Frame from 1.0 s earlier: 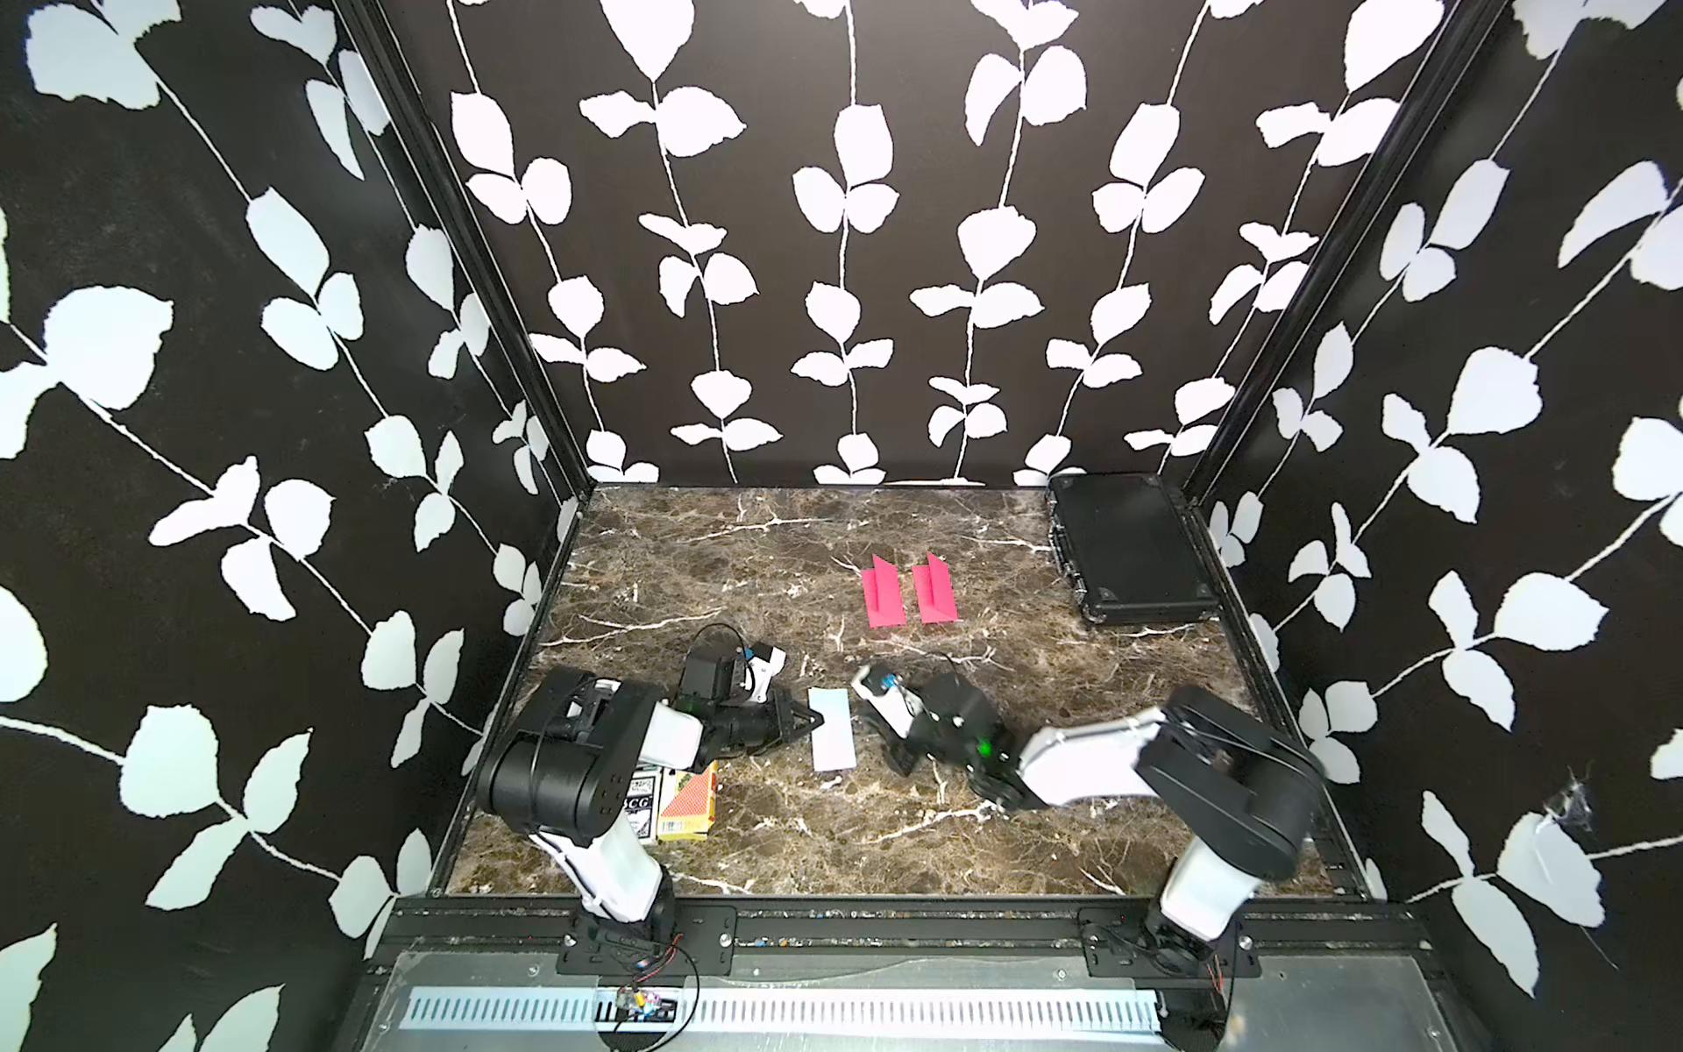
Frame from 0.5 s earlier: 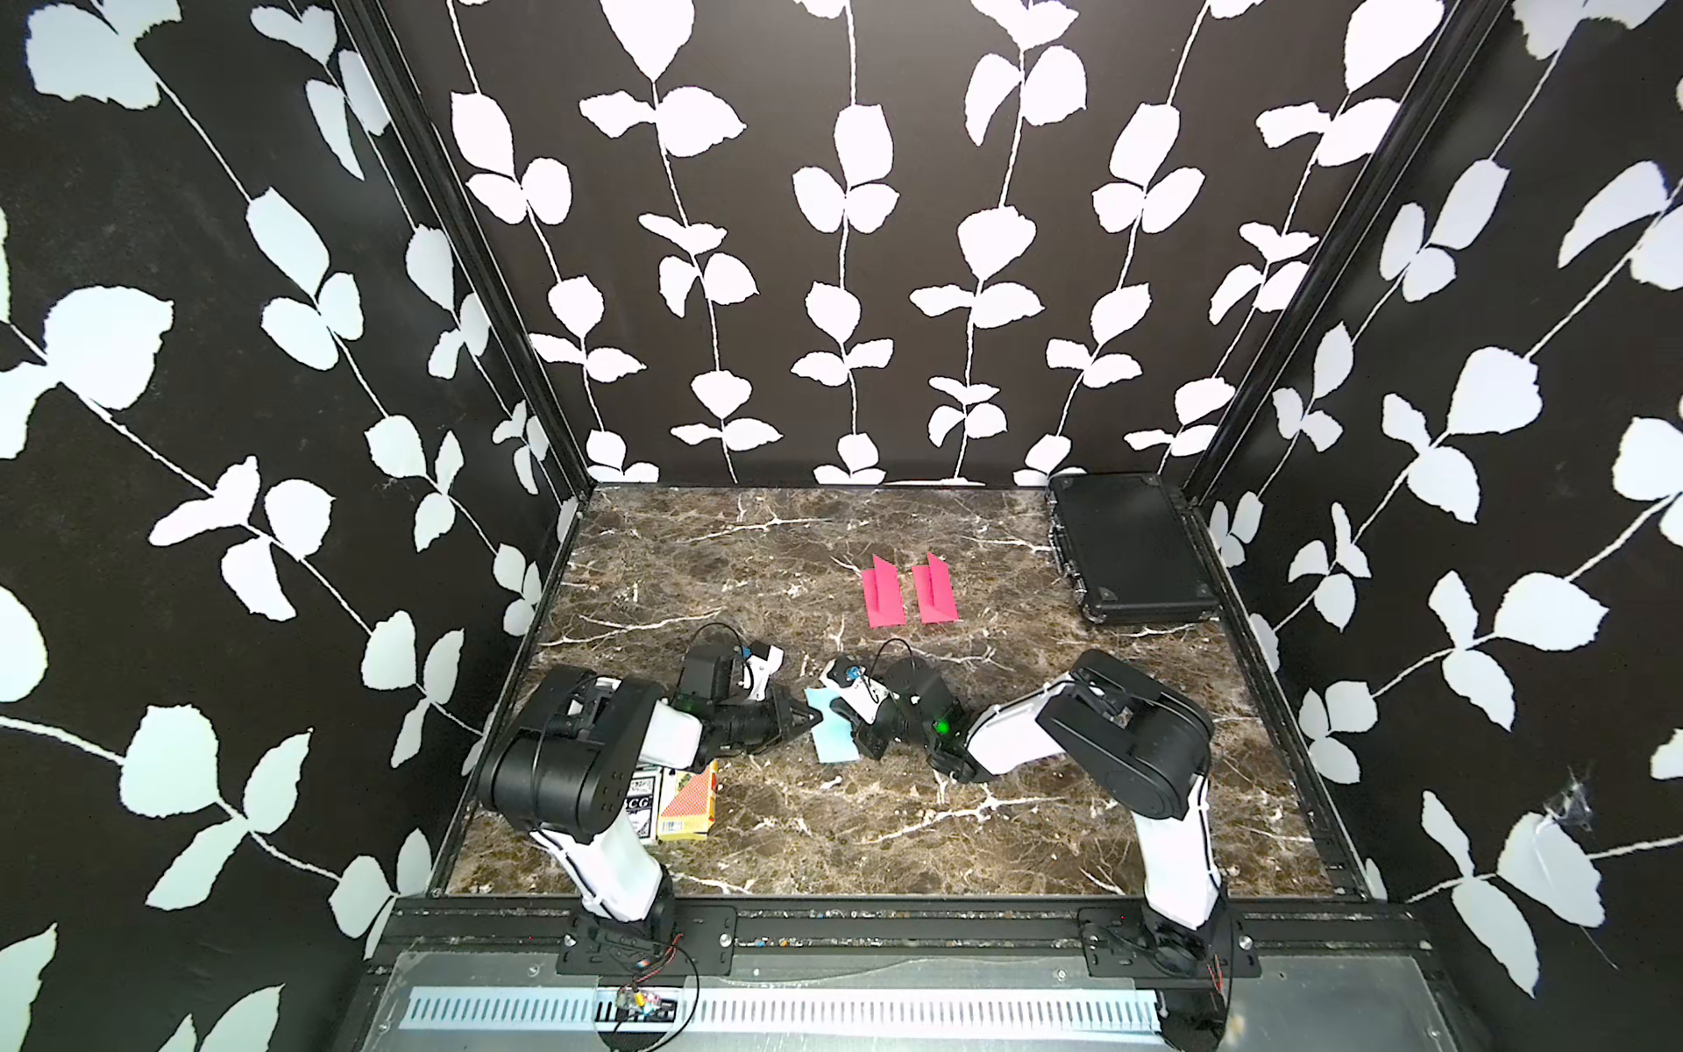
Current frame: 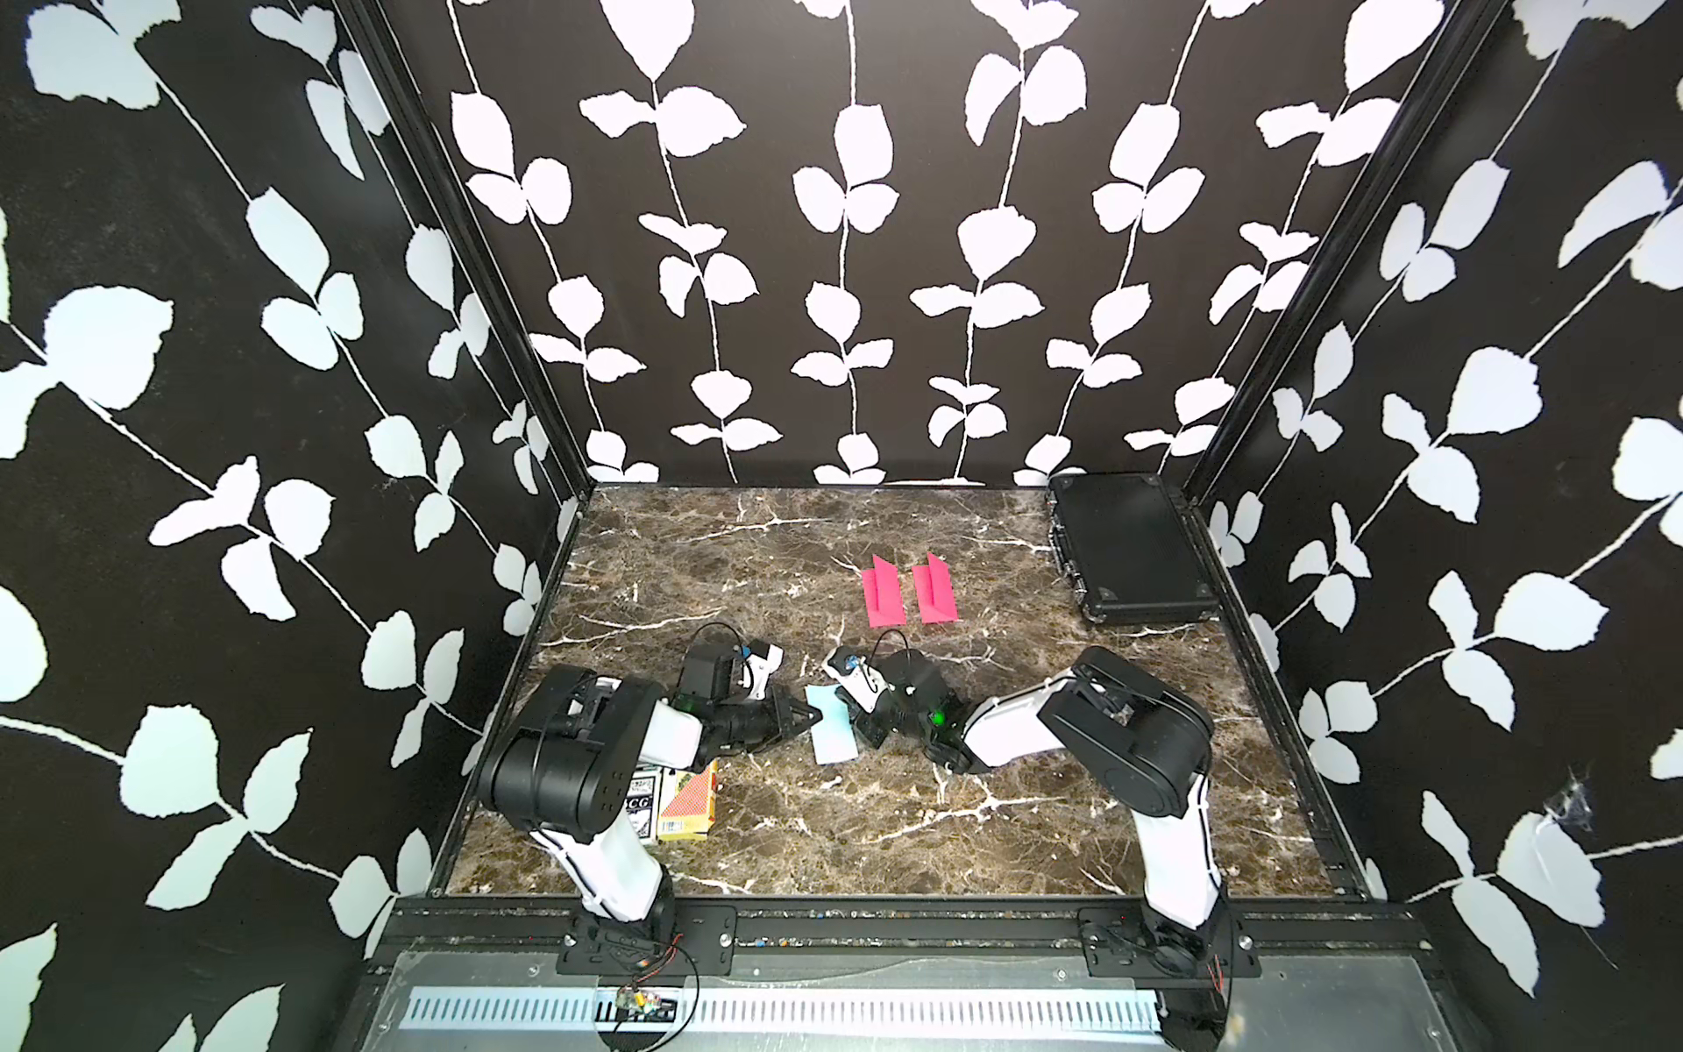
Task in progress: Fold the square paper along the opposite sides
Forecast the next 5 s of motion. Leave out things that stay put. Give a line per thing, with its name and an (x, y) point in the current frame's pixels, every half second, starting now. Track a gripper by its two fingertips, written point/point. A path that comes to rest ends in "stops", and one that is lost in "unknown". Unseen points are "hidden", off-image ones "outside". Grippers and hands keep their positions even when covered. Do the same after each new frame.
light blue paper: (831, 723) (831, 723) (836, 681) (841, 657) (841, 656) (846, 655) (851, 655) stops
robot's left gripper: (818, 717)/(819, 716) (818, 716)/(819, 716) (826, 672)/(826, 671) (832, 651)/(833, 651) (834, 647)/(835, 646) (835, 646)/(835, 645) (844, 646)/(844, 645) (844, 647)/(844, 646) (843, 651)/(844, 651) (840, 656)/(841, 656) (822, 650)/(842, 637)
robot's right gripper: (840, 692)/(840, 691) (850, 681)/(851, 680) (879, 664)/(893, 663) (870, 691)/(885, 701) (871, 693)/(881, 701) (879, 679)/(888, 687) stops

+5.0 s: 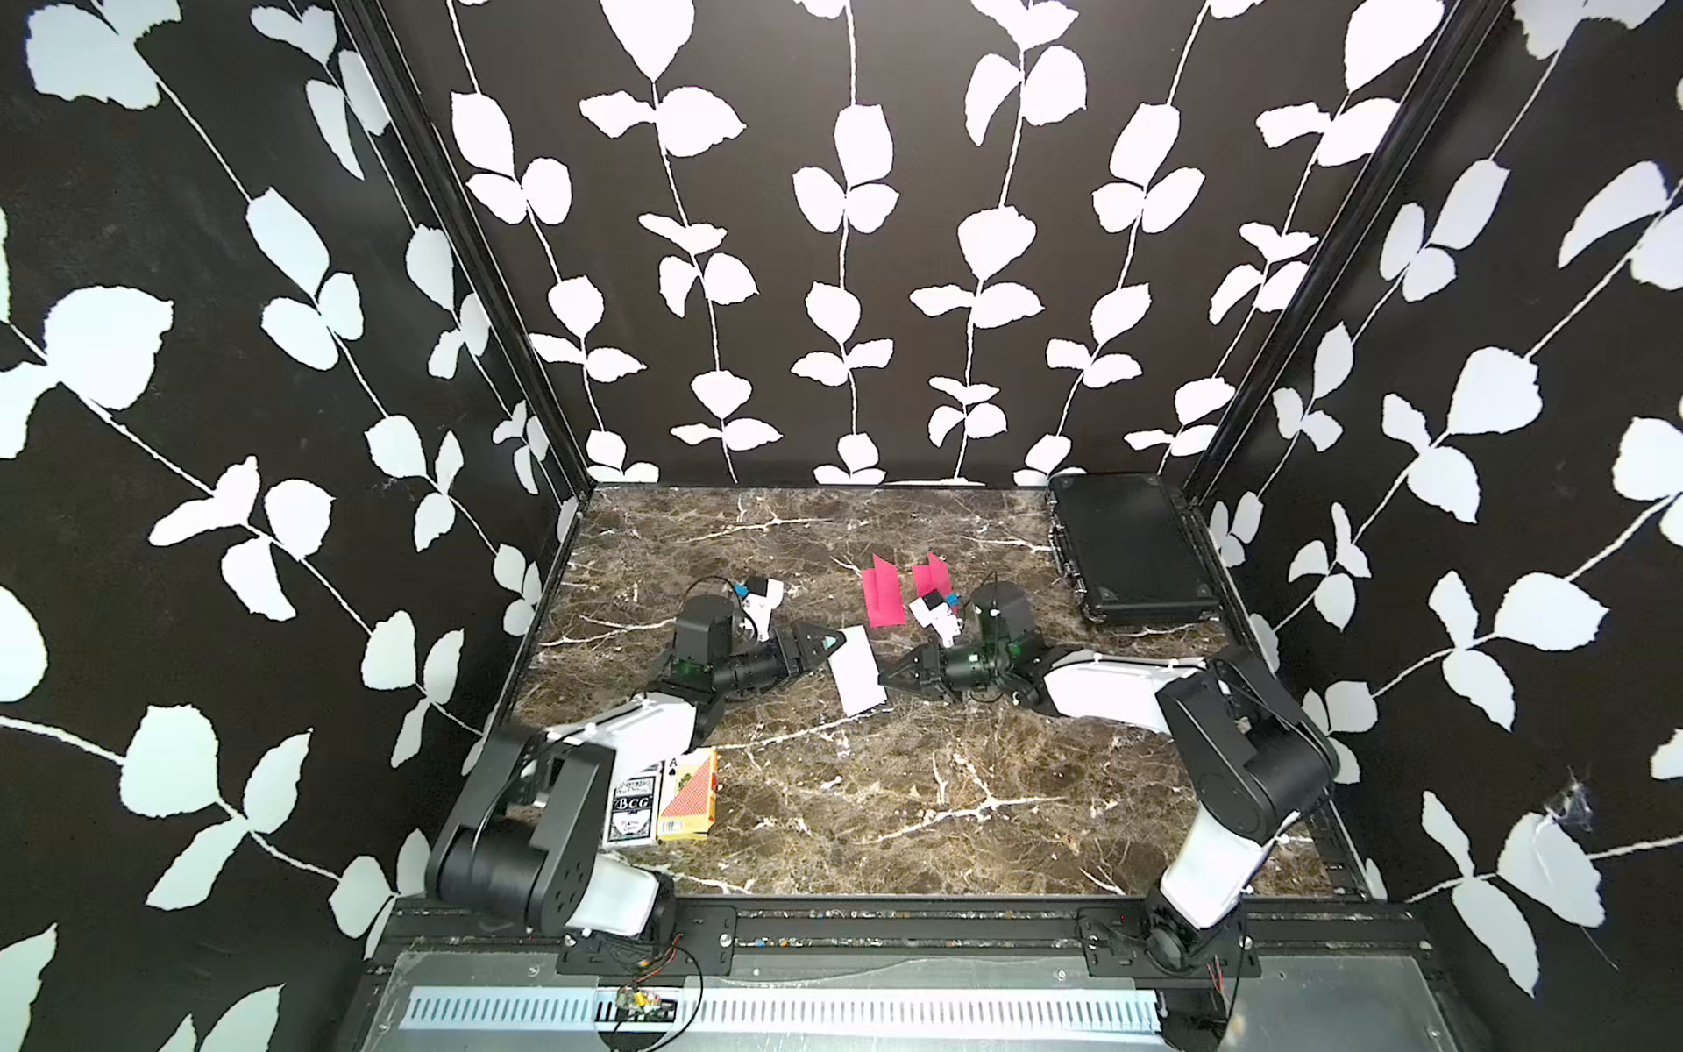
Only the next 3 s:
light blue paper: (855, 671) (834, 626) (815, 616) stops
robot's left gripper: (824, 652)/(844, 639) (794, 653)/(821, 639) (791, 654)/(820, 641) (791, 654)/(819, 641) (761, 647)/(812, 629) (674, 618)/(742, 623) (654, 633)/(715, 639)
robot's right gripper: (879, 680)/(879, 681) (853, 635)/(854, 635) (823, 616)/(824, 616) (833, 623)/(839, 624) (850, 622)/(876, 618) (1045, 626)/(1116, 615) (1090, 650)/(1155, 649)

